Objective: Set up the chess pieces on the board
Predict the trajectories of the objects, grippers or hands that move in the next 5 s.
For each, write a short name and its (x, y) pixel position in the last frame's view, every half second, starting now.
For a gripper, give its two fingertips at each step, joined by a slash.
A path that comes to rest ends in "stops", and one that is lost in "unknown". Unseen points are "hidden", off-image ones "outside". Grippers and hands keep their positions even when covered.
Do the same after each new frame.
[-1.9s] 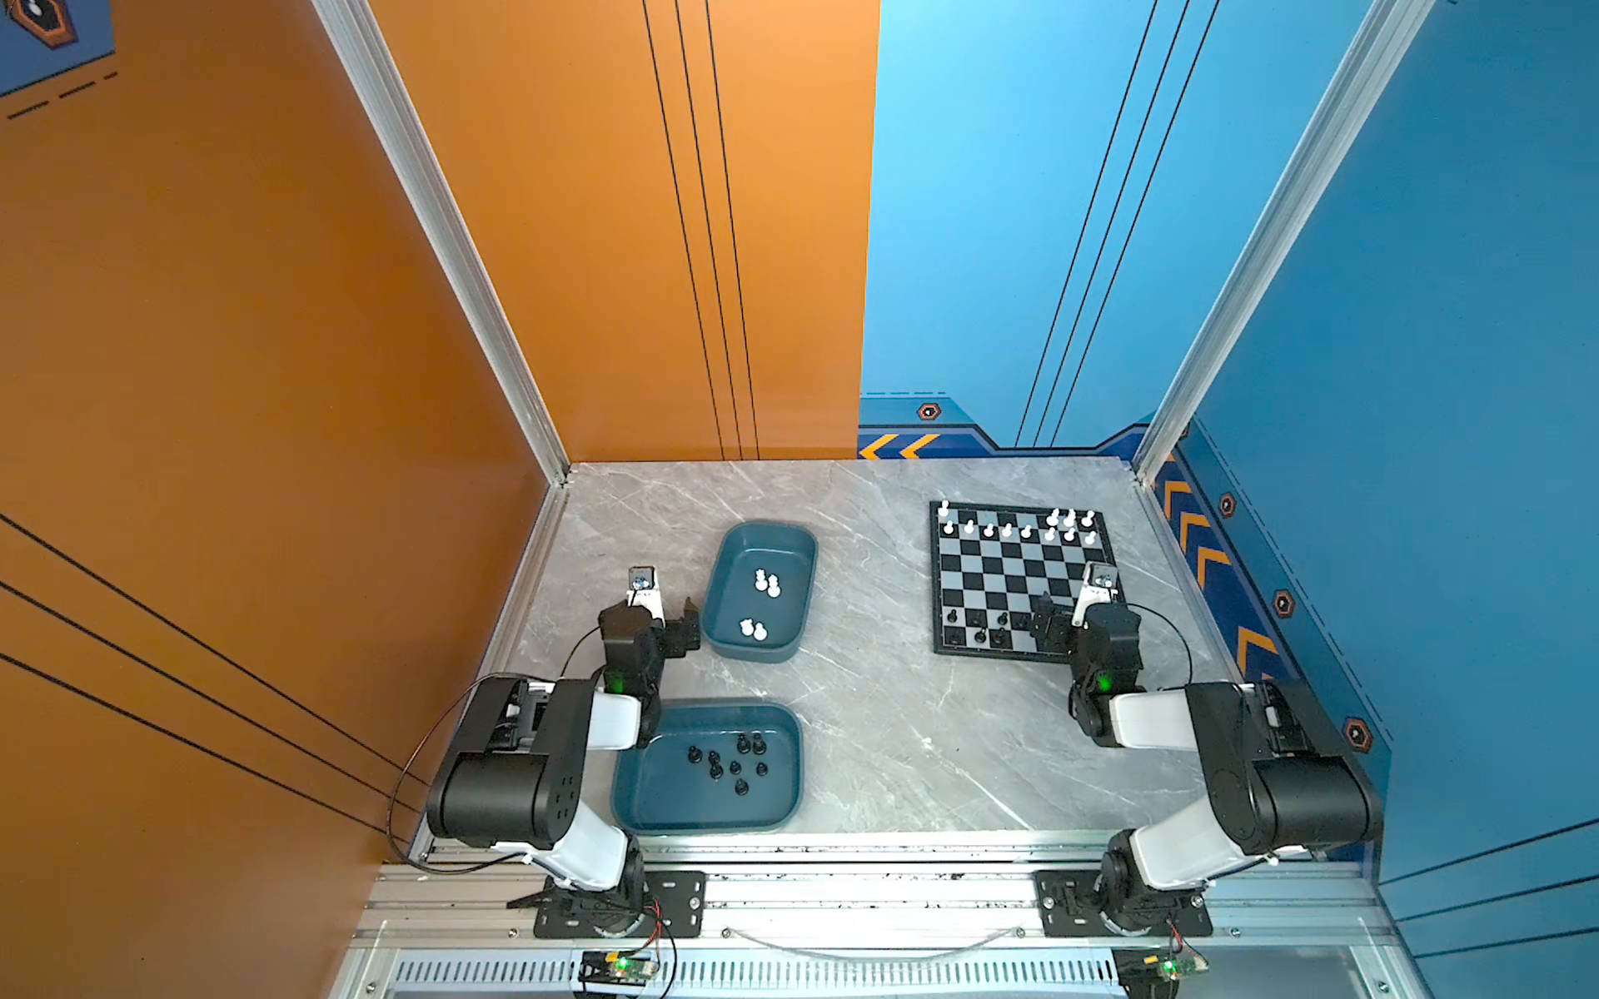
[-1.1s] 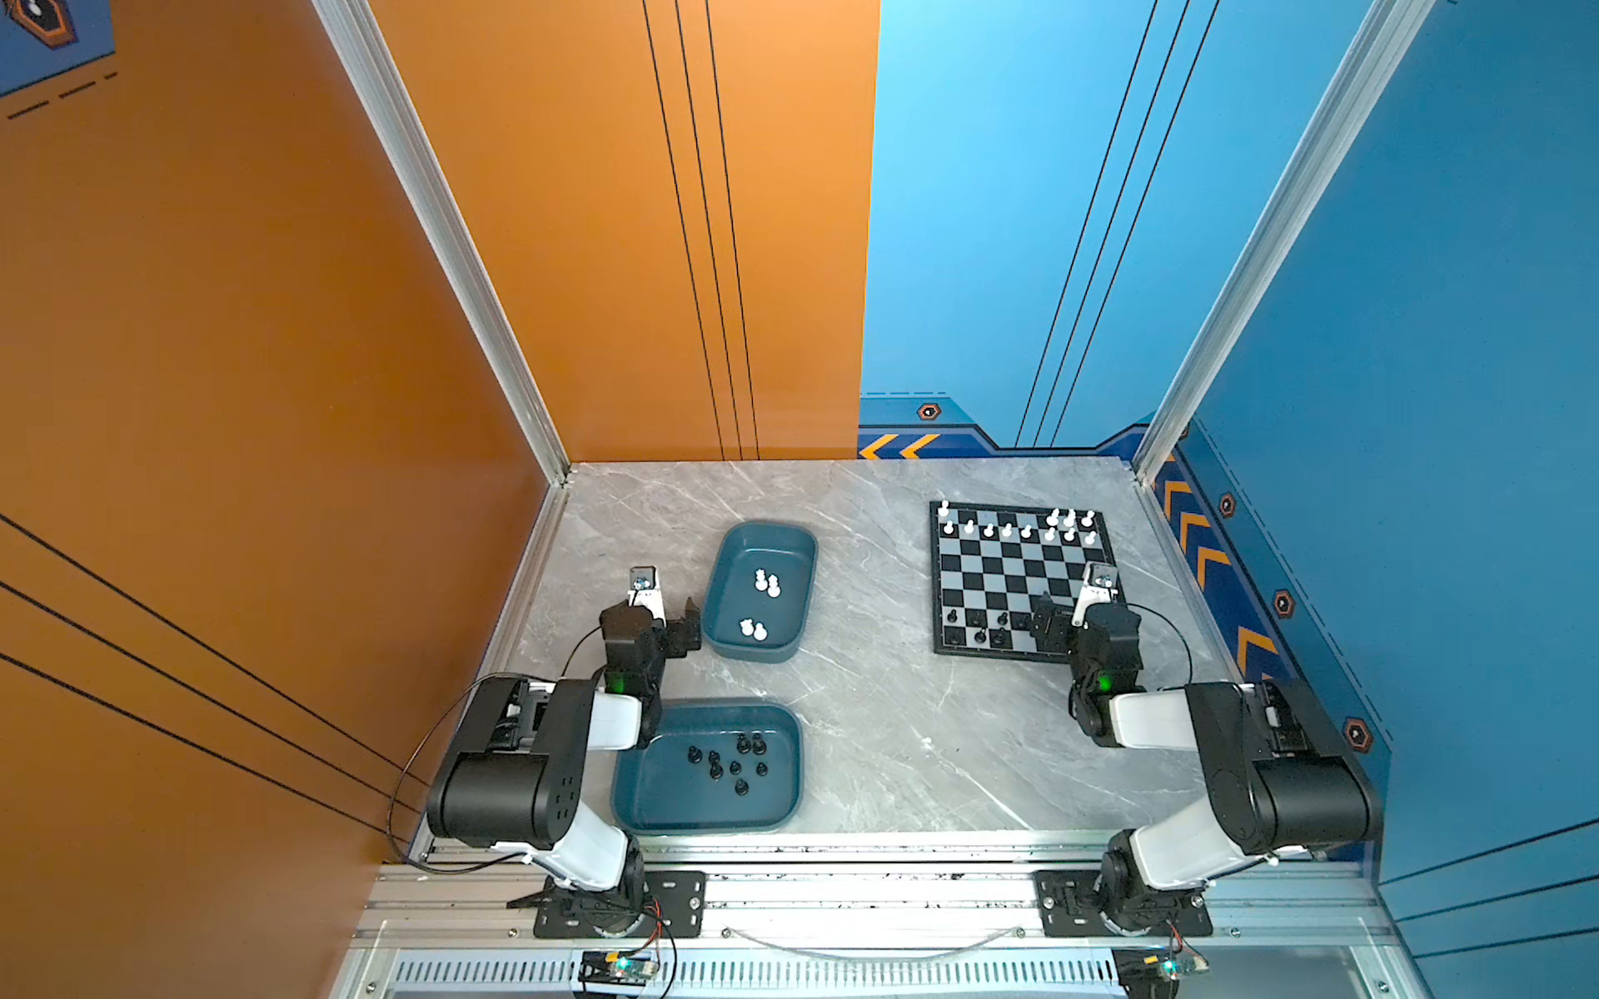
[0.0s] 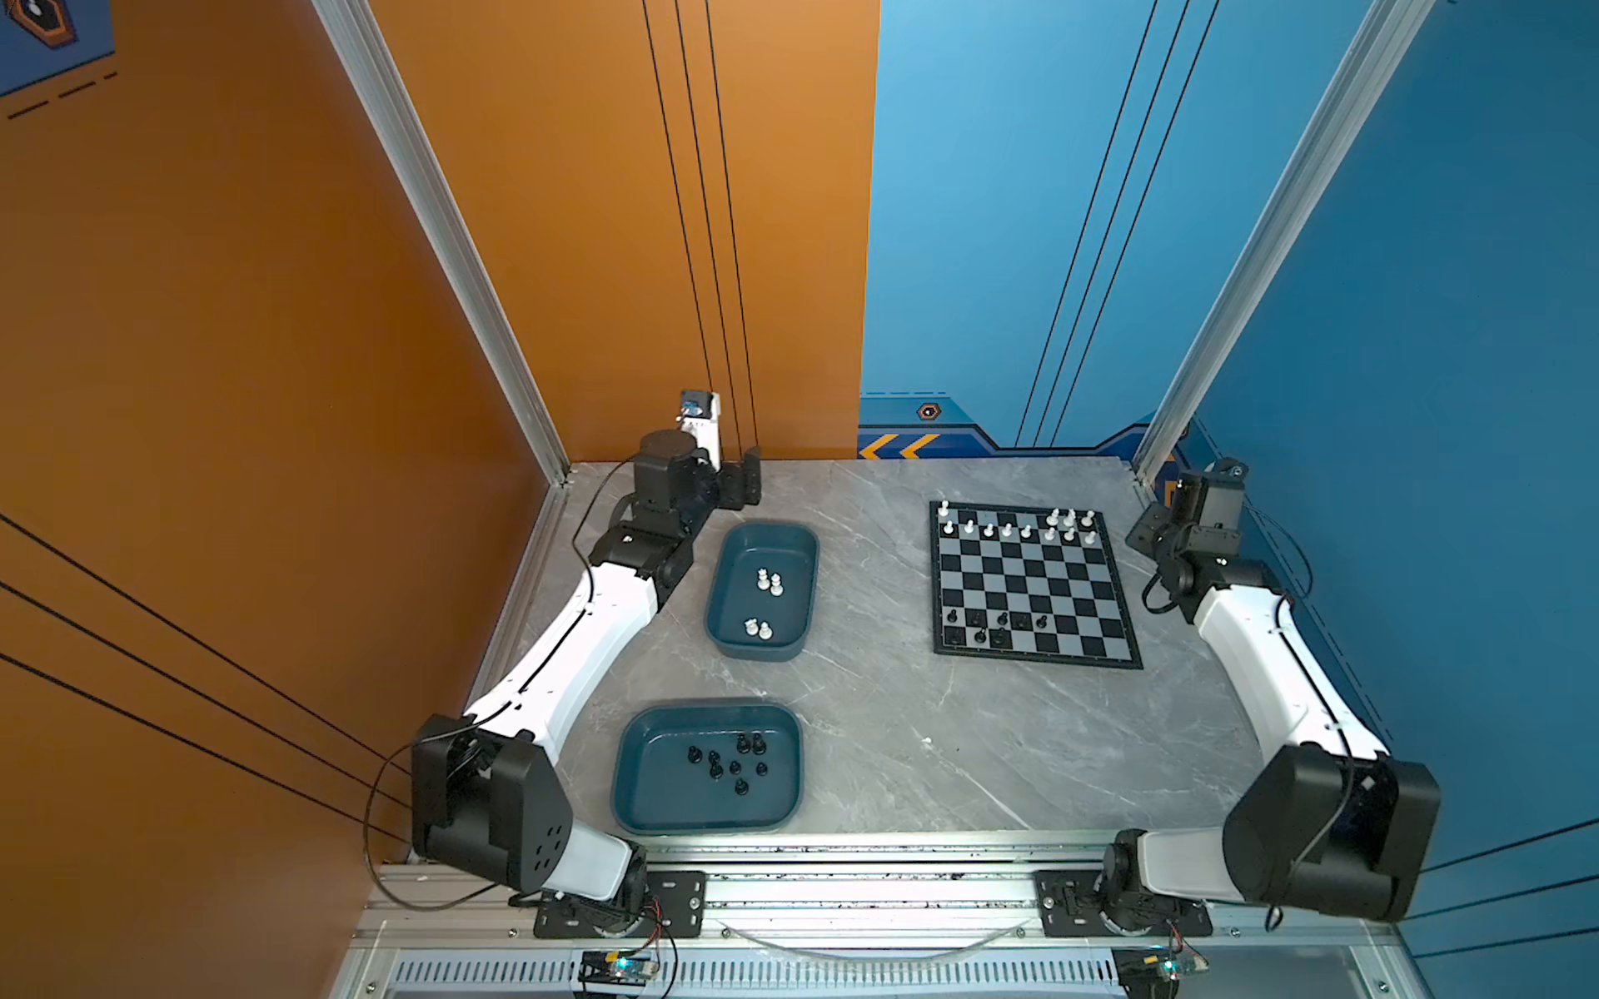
robot's left gripper: (698, 446)/(756, 451) (756, 429)/(814, 433) (771, 425)/(829, 428) (769, 433)/(826, 436) (767, 432)/(824, 435) (763, 445)/(821, 448) (755, 453)/(812, 456) (753, 461)/(811, 465) (742, 466)/(800, 468) (728, 476)/(786, 476) (714, 482)/(773, 481)
robot's right gripper: (1163, 525)/(1170, 529) (1146, 524)/(1188, 562) (1136, 531)/(1166, 567) (1133, 513)/(1159, 546) (1112, 497)/(1137, 528) (1108, 503)/(1133, 535) (1115, 513)/(1133, 548) (1116, 518)/(1133, 552) (1108, 528)/(1125, 562) (1101, 529)/(1117, 563) (1084, 526)/(1101, 560)

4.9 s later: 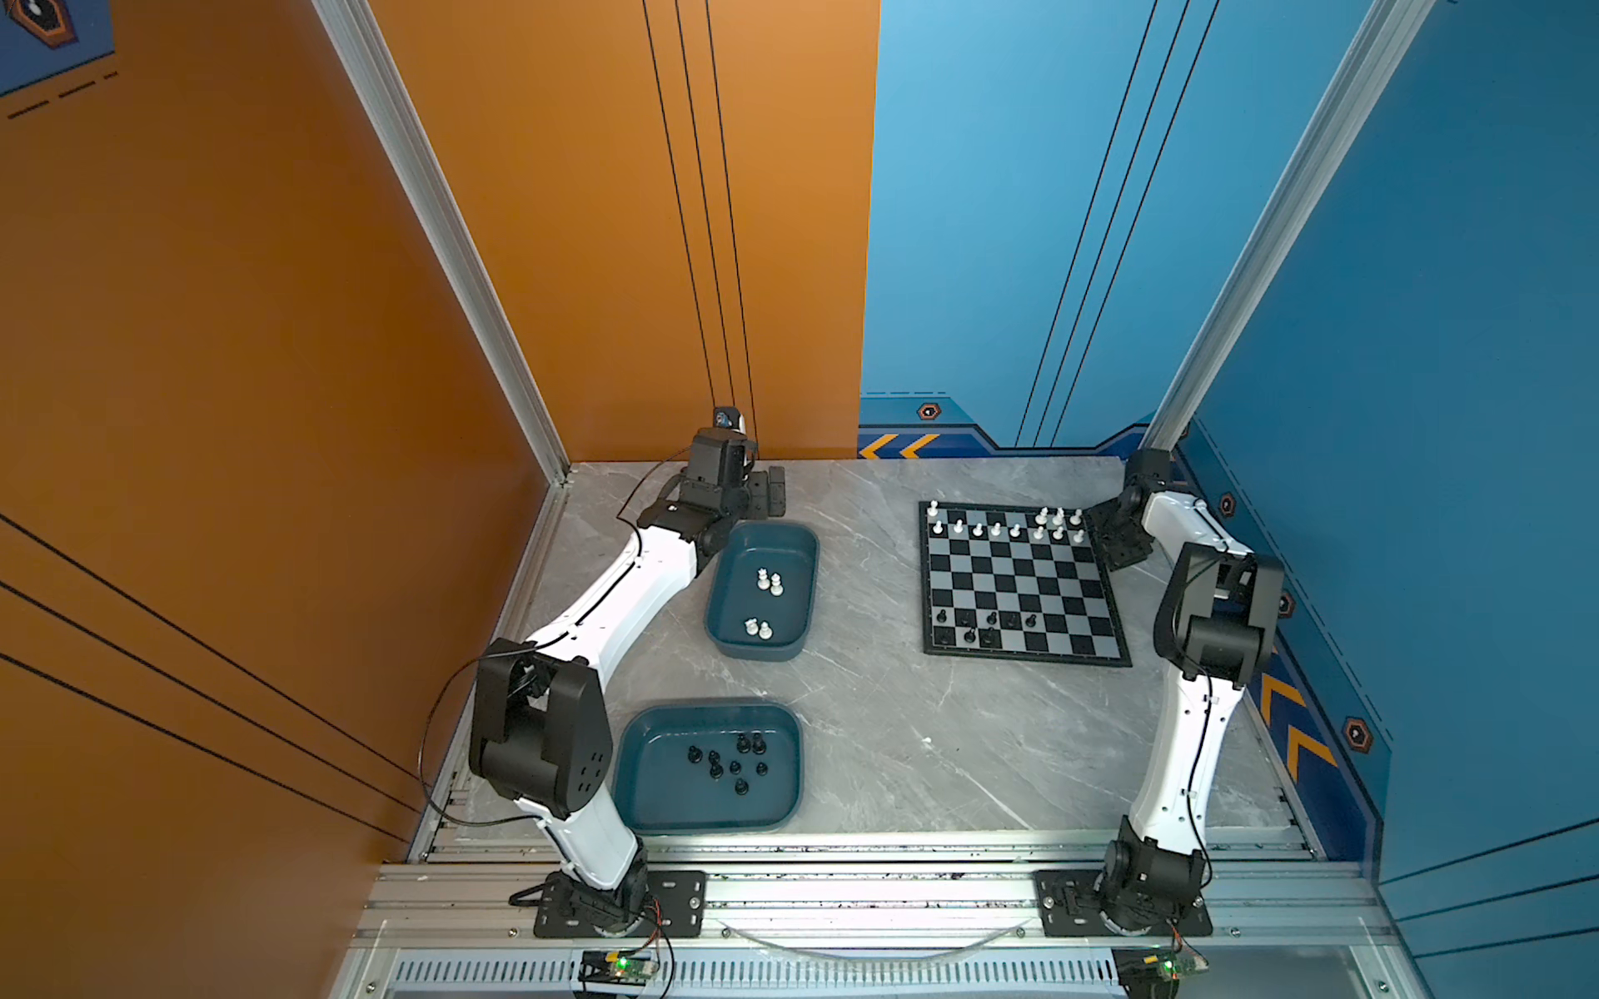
chessboard: (1017, 584) (992, 584) (968, 585) (954, 587) (949, 587) (949, 587) (949, 587) (949, 587) (945, 593) (938, 604) (930, 614)
robot's left gripper: (717, 480)/(775, 479) (700, 486)/(759, 484) (672, 501)/(733, 496) (654, 509)/(717, 503) (660, 508)/(722, 501) (702, 480)/(761, 476) (747, 456)/(795, 452) (754, 459)/(801, 456) (753, 467)/(801, 464) (752, 481)/(799, 478) (747, 489)/(795, 485)
robot's right gripper: (1090, 527)/(1106, 561) (1060, 523)/(1077, 556) (1036, 527)/(1055, 559) (1020, 531)/(1040, 563) (1031, 546)/(1051, 580) (1053, 525)/(1072, 559) (1045, 505)/(1051, 518) (1027, 497)/(1031, 507) (1015, 495)/(1018, 505) (1013, 506)/(1017, 515) (1010, 531)/(1014, 540)

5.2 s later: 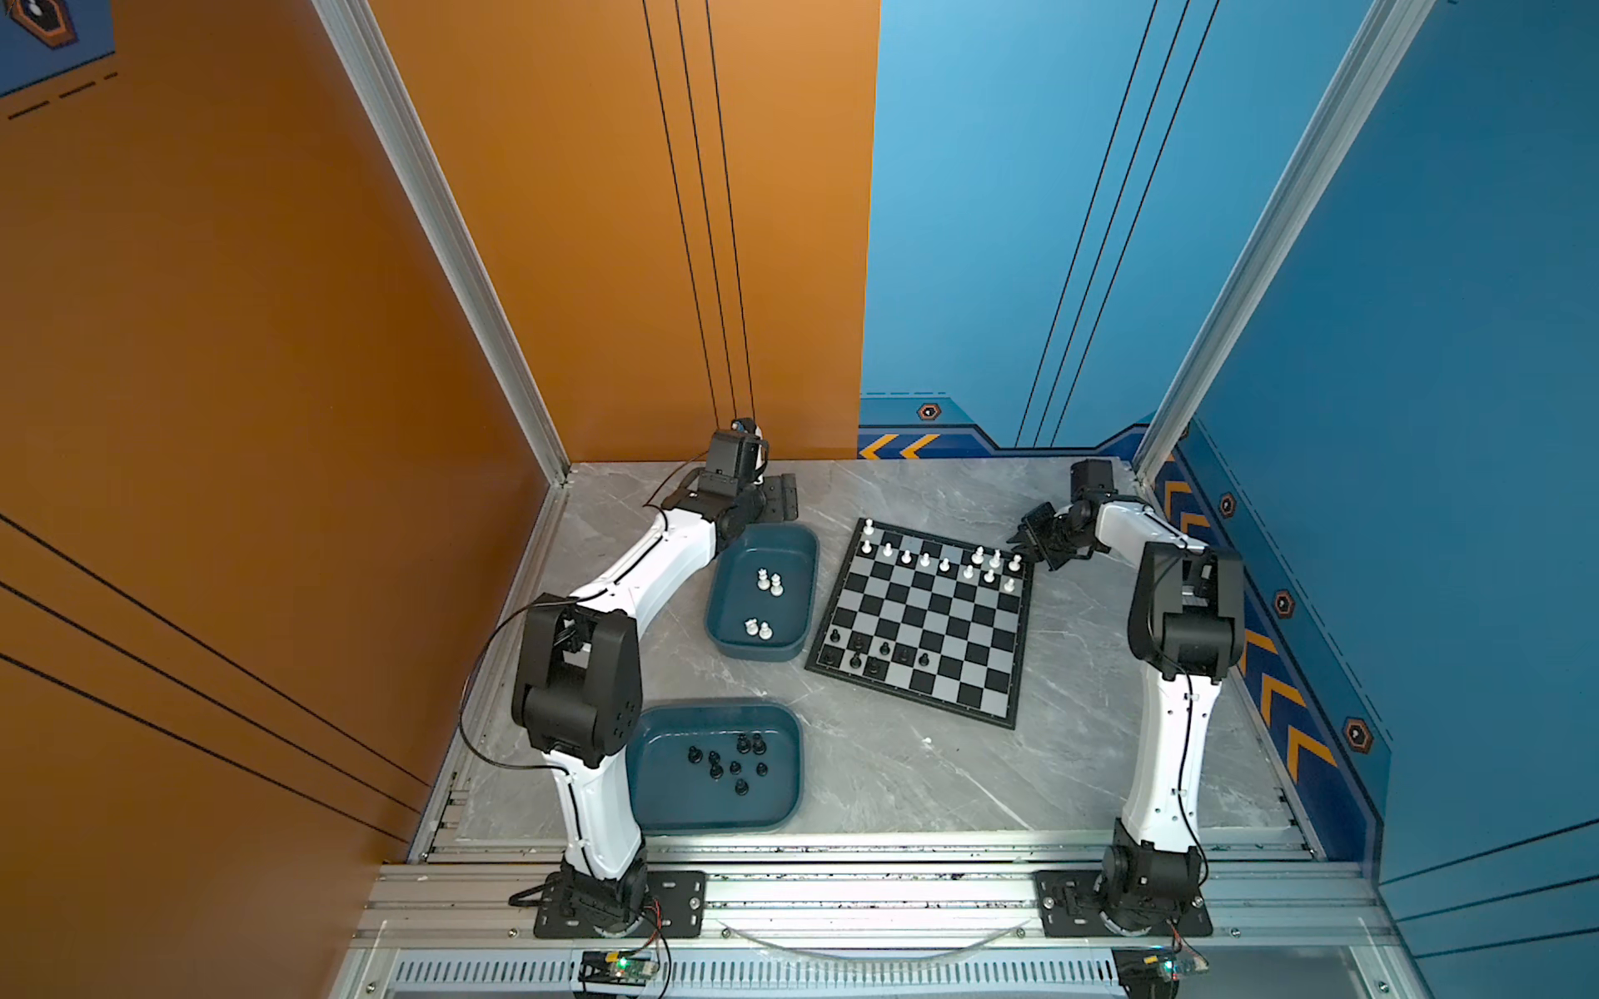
robot's left gripper: (745, 495)/(793, 491) (735, 506)/(785, 503) (730, 497)/(783, 494) (714, 519)/(769, 519) (712, 490)/(766, 489) (715, 482)/(767, 482) (704, 492)/(755, 489) (703, 488)/(755, 485) (734, 508)/(785, 512) (735, 515)/(786, 520) (732, 533)/(775, 539)
robot's right gripper: (1008, 543)/(1013, 551) (1009, 554)/(1017, 567) (1058, 522)/(1086, 570) (1048, 525)/(1099, 564) (1023, 552)/(1079, 582) (1008, 543)/(1067, 570) (974, 552)/(1036, 573) (976, 556)/(1038, 579) (981, 575)/(1046, 594) (977, 581)/(1040, 599) (965, 565)/(1028, 583)

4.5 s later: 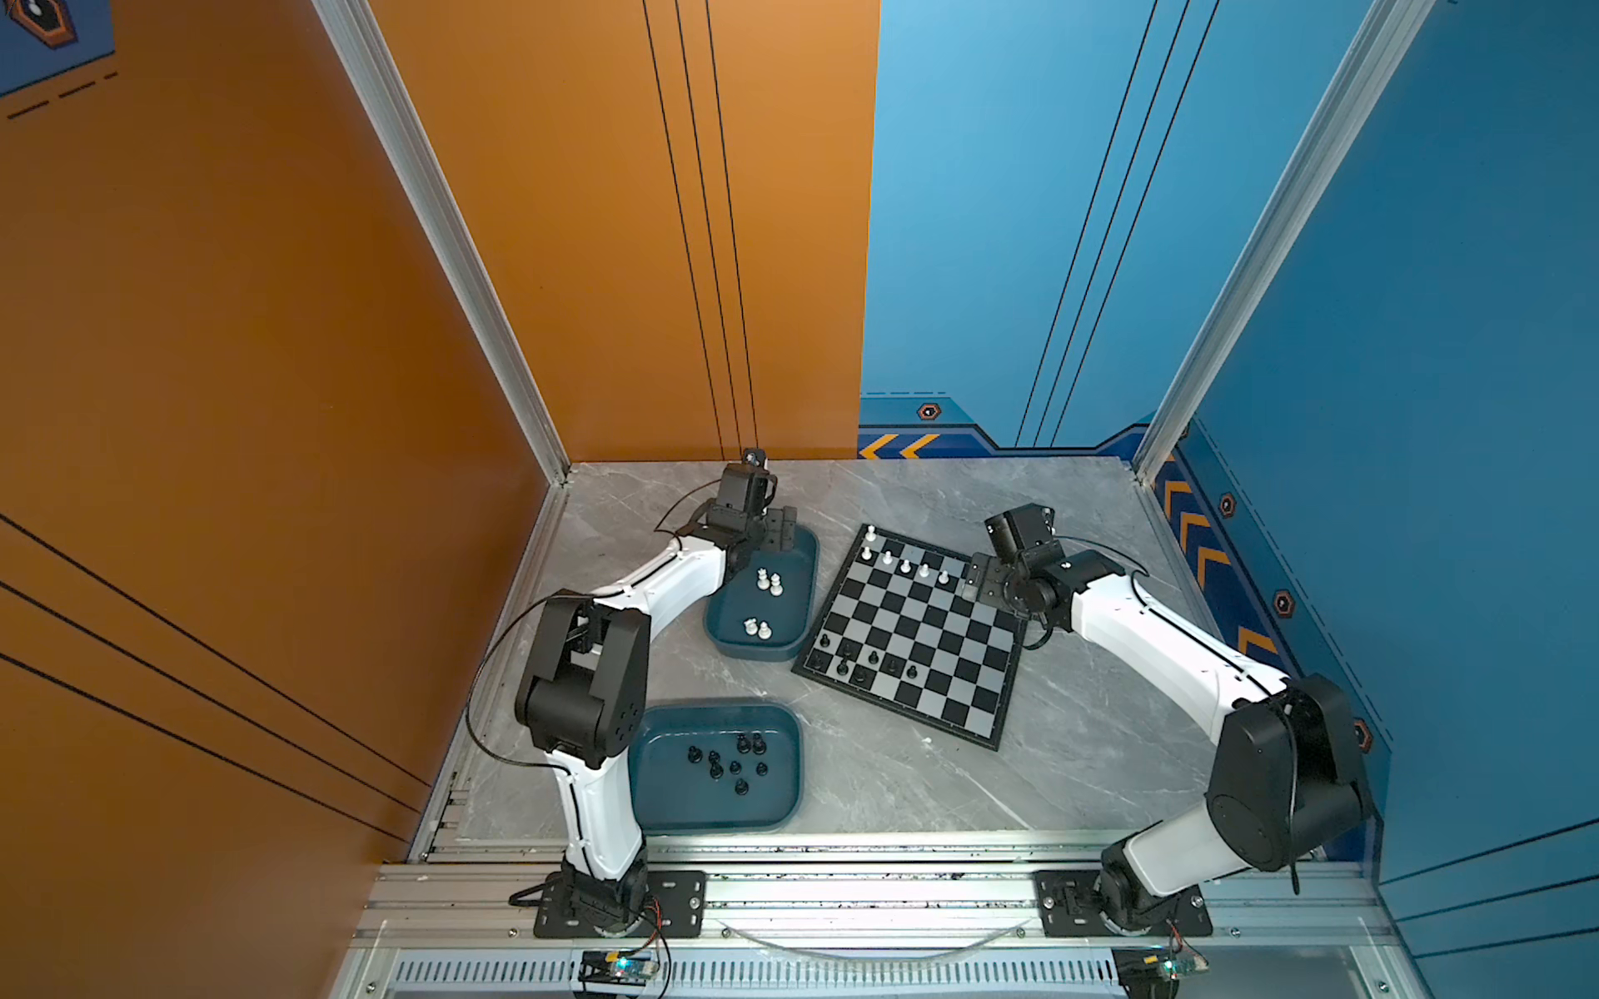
robot's left gripper: (735, 515)/(786, 520) (732, 533)/(775, 539) (731, 544)/(760, 544) (758, 576)/(786, 576) (770, 570)/(796, 570) (769, 574)/(792, 573) (768, 572)/(788, 571) (768, 573)/(788, 573) (769, 574)/(788, 573) (768, 565)/(791, 563) (731, 623)/(767, 622)
robot's right gripper: (977, 581)/(1040, 599) (965, 565)/(1028, 583) (965, 584)/(1028, 601) (978, 605)/(1041, 624) (986, 606)/(1048, 628) stops

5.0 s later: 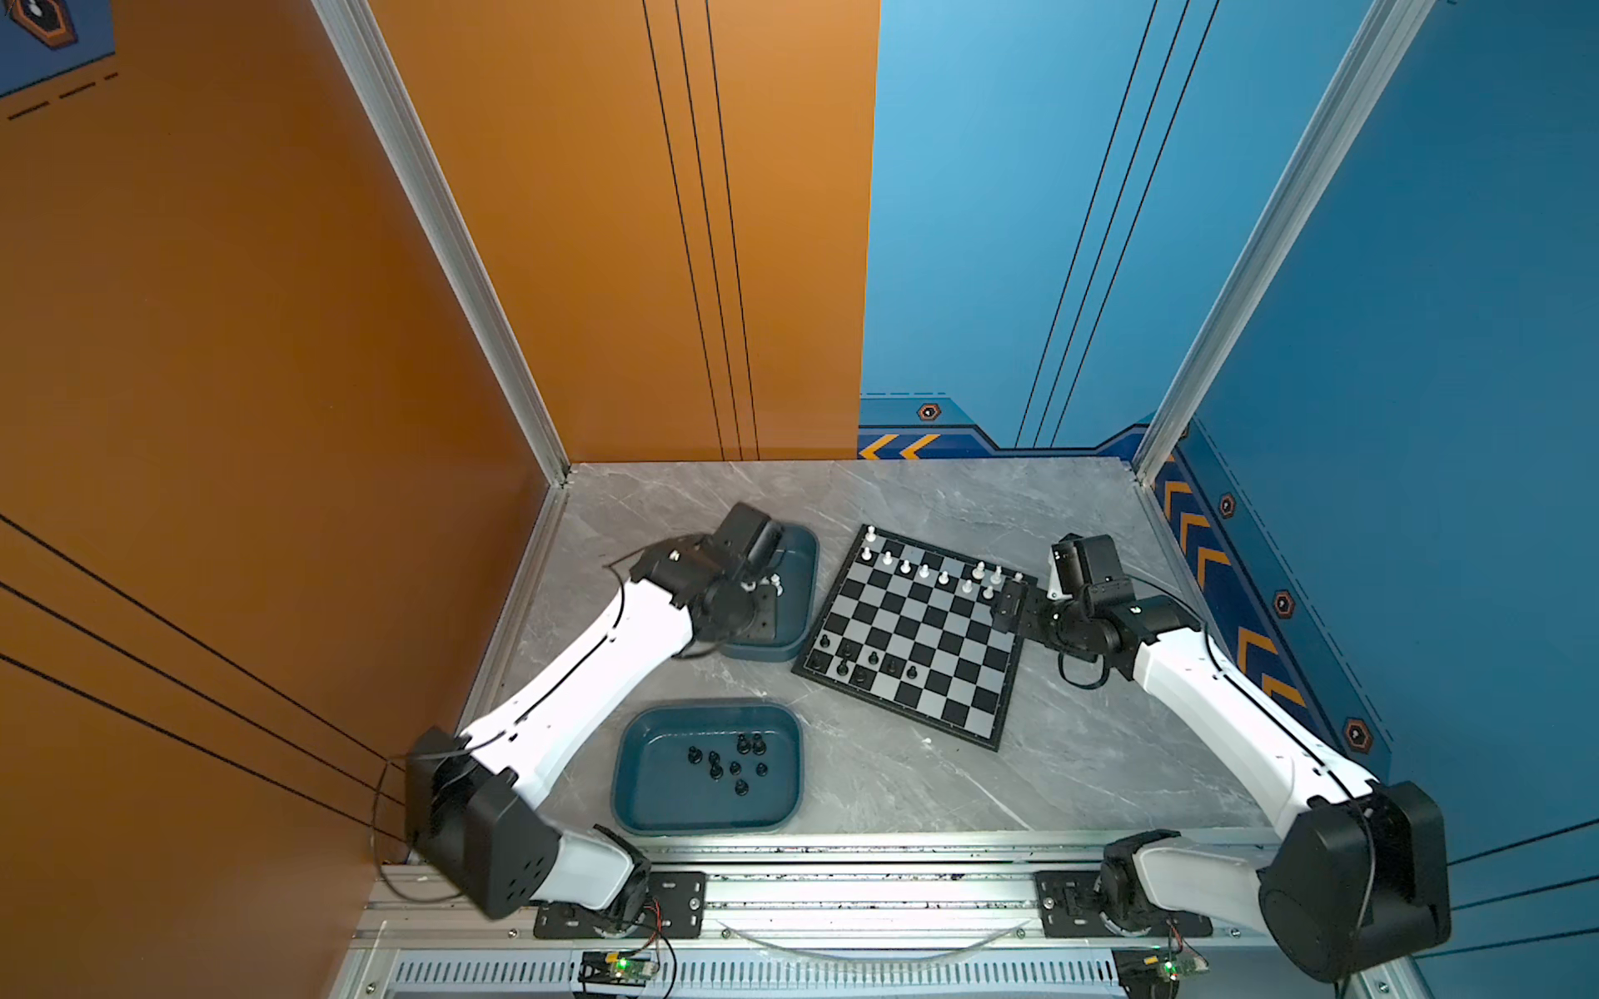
robot's left gripper: (731, 623)/(767, 622) (715, 741)/(748, 738) (741, 742)/(774, 744) (753, 735)/(776, 738) (754, 737)/(776, 740) (755, 739)/(776, 743) (758, 738)/(776, 741) (758, 737)/(775, 740) (761, 737)/(776, 740) (768, 736)/(773, 737) (768, 715)/(774, 716)
robot's right gripper: (993, 609)/(1053, 630) (977, 633)/(1039, 649) (970, 646)/(1034, 662) (978, 645)/(1043, 665) (985, 652)/(1050, 673) (992, 654)/(1058, 676) stops

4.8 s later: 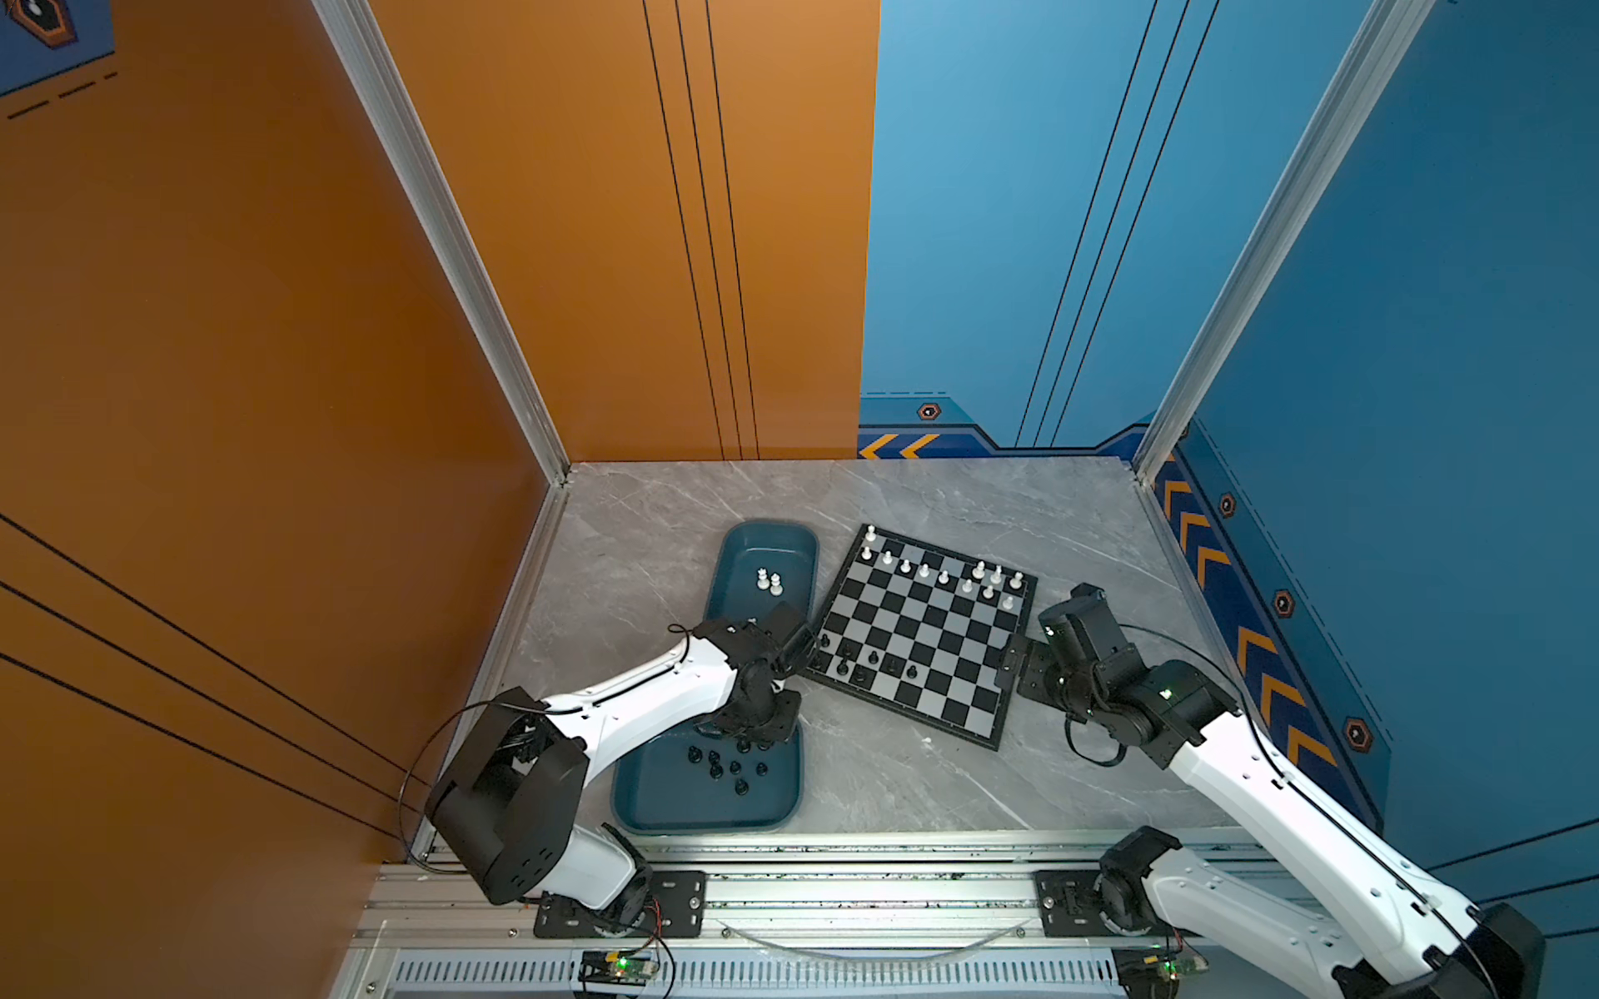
robot's left gripper: (767, 735)/(772, 737) (778, 684)/(783, 684) (819, 667)/(825, 668) (884, 692)/(889, 694) (916, 687)/(921, 689) (915, 689)/(921, 691) (905, 684)/(927, 693) (883, 628)/(911, 636) (678, 718)/(716, 705) (617, 719)/(650, 687) (595, 699)/(623, 664)
robot's right gripper: (999, 659)/(1066, 682) (997, 659)/(1064, 682) (1018, 655)/(1086, 680) (1049, 683)/(1119, 710) (1067, 698)/(1139, 727) (1069, 698)/(1140, 728) (1071, 697)/(1143, 728) (1049, 685)/(1121, 713) (884, 642)/(935, 634) (759, 671)/(784, 658) (735, 736)/(757, 720)

